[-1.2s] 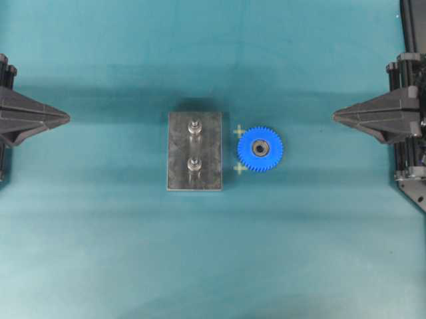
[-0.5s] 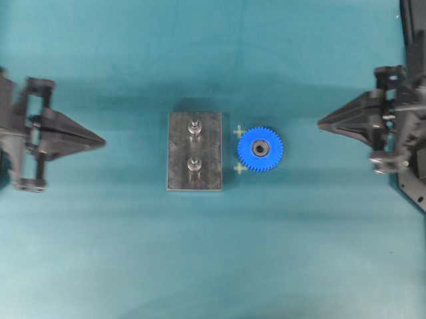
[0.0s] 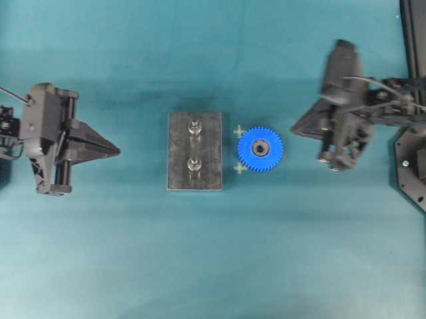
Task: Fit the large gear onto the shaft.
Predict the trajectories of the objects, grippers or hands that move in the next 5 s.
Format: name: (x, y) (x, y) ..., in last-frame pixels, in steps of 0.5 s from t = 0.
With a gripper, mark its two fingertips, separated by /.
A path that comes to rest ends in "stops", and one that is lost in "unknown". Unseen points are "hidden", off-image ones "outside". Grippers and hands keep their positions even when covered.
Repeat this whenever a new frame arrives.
large blue gear: (260, 149) (260, 149) (260, 149) (260, 149) (258, 147) (241, 135) (210, 119) (195, 116) (194, 122) stops
left gripper: (120, 151)/(120, 153) (124, 152)/(124, 155) (126, 154)/(126, 157) (127, 154)/(127, 157) stops
right gripper: (290, 128)/(290, 131) (272, 140)/(270, 143) (260, 144)/(258, 150) (259, 144)/(257, 151) (258, 142)/(256, 150) (242, 130)/(239, 138) (212, 115)/(210, 123) (196, 111)/(193, 119) (195, 116)/(192, 124) stops

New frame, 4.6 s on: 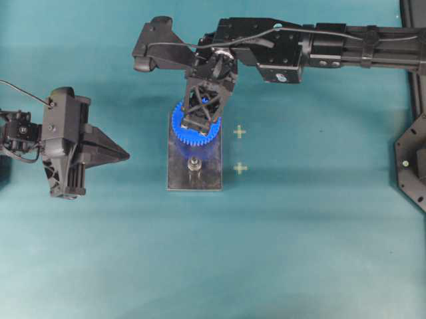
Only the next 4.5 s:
right gripper: (197, 117)/(194, 125) (196, 117)/(193, 126) (196, 114)/(191, 130) (199, 109)/(193, 129) (206, 102)/(200, 122) (230, 98)/(225, 118) (248, 110)/(246, 130) (262, 128)/(261, 148) (260, 140)/(258, 158) (250, 138)/(248, 156)

